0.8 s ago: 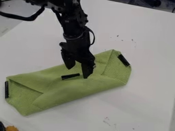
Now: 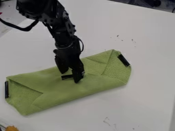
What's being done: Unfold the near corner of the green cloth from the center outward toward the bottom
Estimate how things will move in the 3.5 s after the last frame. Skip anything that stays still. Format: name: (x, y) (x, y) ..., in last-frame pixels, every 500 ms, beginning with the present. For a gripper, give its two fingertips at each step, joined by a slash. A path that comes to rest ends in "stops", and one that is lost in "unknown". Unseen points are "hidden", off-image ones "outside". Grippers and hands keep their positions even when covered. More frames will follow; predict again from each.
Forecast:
green cloth: (68, 82) (68, 81) (68, 81) (68, 82) (68, 86) (69, 87) (70, 88) (70, 89)
black robot gripper: (63, 73)/(77, 83) (65, 75)/(71, 79) (67, 73)/(71, 76) (74, 82)/(78, 84) (77, 98)/(81, 100) (79, 102)/(84, 104) (82, 108)/(96, 111) (85, 114)/(105, 117)

